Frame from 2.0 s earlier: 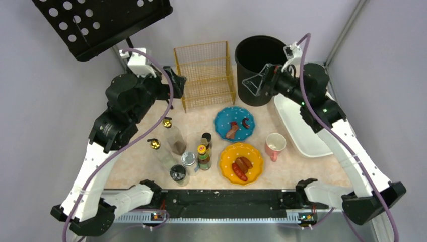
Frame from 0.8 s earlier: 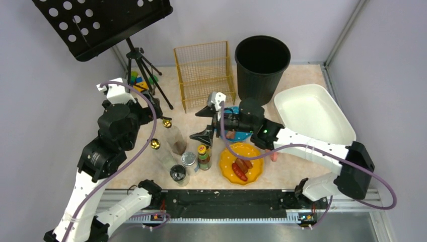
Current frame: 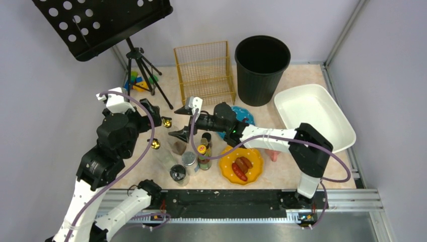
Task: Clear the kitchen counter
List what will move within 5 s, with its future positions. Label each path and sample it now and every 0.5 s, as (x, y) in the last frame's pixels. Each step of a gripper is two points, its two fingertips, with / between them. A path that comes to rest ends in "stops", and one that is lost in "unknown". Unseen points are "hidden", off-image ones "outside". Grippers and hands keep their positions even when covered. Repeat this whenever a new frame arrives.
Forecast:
gold-spout glass bottle with brown contents: (175, 138) (175, 138) (175, 138) (175, 138) (174, 139) (171, 130) (174, 108) (181, 72) (192, 47) (201, 35) (210, 33)
robot's left gripper: (134, 113)/(157, 107) (132, 114)/(156, 108) (132, 113)/(156, 108) (132, 113)/(156, 108) (133, 113)/(156, 108) (131, 114)/(155, 108) (125, 114)/(148, 108) (123, 113)/(146, 107) (131, 114)/(153, 108) (136, 113)/(159, 108) (139, 112)/(162, 108)
robot's right gripper: (168, 133)/(173, 113) (163, 134)/(168, 115) (162, 133)/(166, 118) (162, 133)/(165, 123) (160, 131)/(162, 125) (159, 122)/(161, 116) (163, 97)/(167, 92) (171, 44)/(176, 40) (187, 8)/(194, 5) (193, 13)/(199, 10) (207, 7)/(213, 5)

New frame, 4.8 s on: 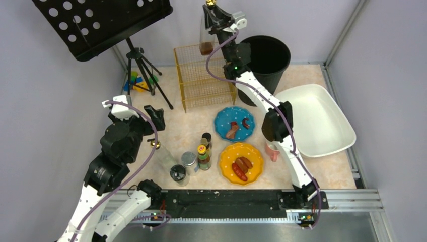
gold-spout glass bottle with brown contents: (207, 32) (215, 33) (215, 35) (216, 47) (218, 55) (219, 57) stops
robot's left gripper: (139, 113)/(161, 109) (143, 111)/(166, 108) (143, 111)/(166, 108) (145, 112)/(167, 109) (146, 112)/(168, 110) (147, 112)/(169, 110) (146, 114)/(168, 112) (137, 116)/(159, 111) (122, 120)/(144, 110) (114, 123)/(135, 110) (115, 123)/(135, 110)
robot's right gripper: (204, 5)/(211, 3) (213, 8)/(219, 7) (213, 11)/(219, 9) (210, 27)/(216, 25) (212, 36)/(218, 34) (215, 38)/(222, 37) (203, 38)/(219, 34) (210, 47)/(228, 41) (187, 106)/(196, 89) (173, 146)/(176, 127) (162, 155)/(164, 137)

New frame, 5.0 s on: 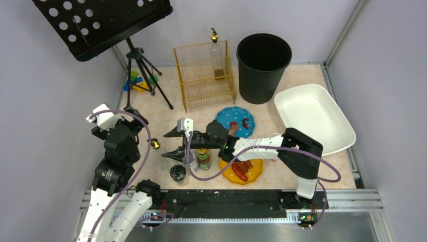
clear gold-spout glass bottle: (164, 157) (164, 157) (164, 157) (164, 157) (164, 151) (161, 119) (175, 73) (190, 41) (197, 41) (199, 39) (201, 53)
robot's left gripper: (115, 123)/(135, 110) (114, 124)/(134, 110) (114, 124)/(134, 110) (114, 124)/(134, 110) (105, 129)/(124, 113) (103, 131)/(122, 114) (105, 130)/(124, 113) (108, 128)/(127, 112) (110, 127)/(129, 112) (112, 126)/(131, 112) (138, 115)/(158, 108)
robot's right gripper: (161, 155)/(163, 137) (152, 157)/(153, 139) (150, 155)/(151, 143) (149, 152)/(150, 146) (151, 144)/(152, 138) (148, 113)/(150, 106) (160, 41)/(165, 34) (172, 19)/(178, 14) (179, 23)/(184, 19) (187, 17)/(192, 11) (186, 37)/(191, 32)

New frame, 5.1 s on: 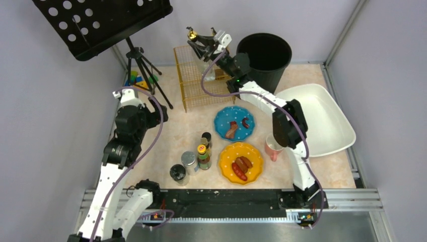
clear gold-spout glass bottle: (202, 59) (219, 50) (226, 68) (225, 73) (224, 76) (225, 78) (225, 78) (220, 78) (210, 70) (199, 60) (188, 52)
robot's left gripper: (146, 114)/(164, 107) (162, 108)/(179, 101) (169, 92)/(184, 86) (177, 92)/(186, 89) (182, 94)/(183, 93) (182, 95)/(184, 95) (182, 102)/(184, 102) (179, 107)/(189, 105) (173, 95)/(186, 91) (158, 96)/(172, 92) (151, 110)/(166, 107)
robot's right gripper: (189, 40)/(193, 35) (210, 21)/(215, 14) (214, 47)/(218, 40) (213, 53)/(217, 46) (213, 56)/(217, 49) (214, 57)/(217, 50) (215, 57)/(219, 50) (209, 56)/(212, 50) (199, 47)/(202, 41) (189, 37)/(192, 32) (176, 33)/(180, 27)

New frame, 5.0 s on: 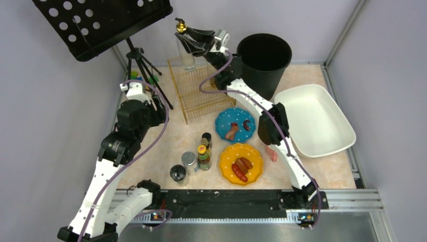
clear gold-spout glass bottle: (187, 51) (186, 54) (186, 54) (187, 55) (187, 56) (187, 63) (188, 67) (188, 70) stops
robot's right gripper: (176, 33)/(179, 27) (173, 37)/(177, 31) (174, 39)/(177, 33) (176, 41)/(180, 36) (179, 40)/(183, 35) (181, 42)/(185, 38) (178, 56)/(182, 53) (176, 58)/(183, 53) (181, 61)/(195, 52) (189, 79)/(202, 67) (193, 126)/(208, 110)

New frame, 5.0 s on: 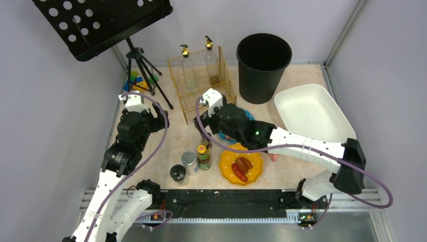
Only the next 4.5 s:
green-label sauce bottle with yellow cap: (204, 158) (204, 158) (204, 158) (204, 158) (204, 159) (205, 160) (211, 158) (221, 131) (213, 103) (197, 89)
robot's right gripper: (195, 125)/(212, 110) (204, 144)/(218, 131) (196, 159)/(208, 145) (196, 157)/(206, 146) (197, 153)/(203, 147) (199, 152)/(204, 146) (207, 151)/(213, 145) (217, 128)/(224, 123) (208, 94)/(215, 89) (184, 77)/(190, 72)

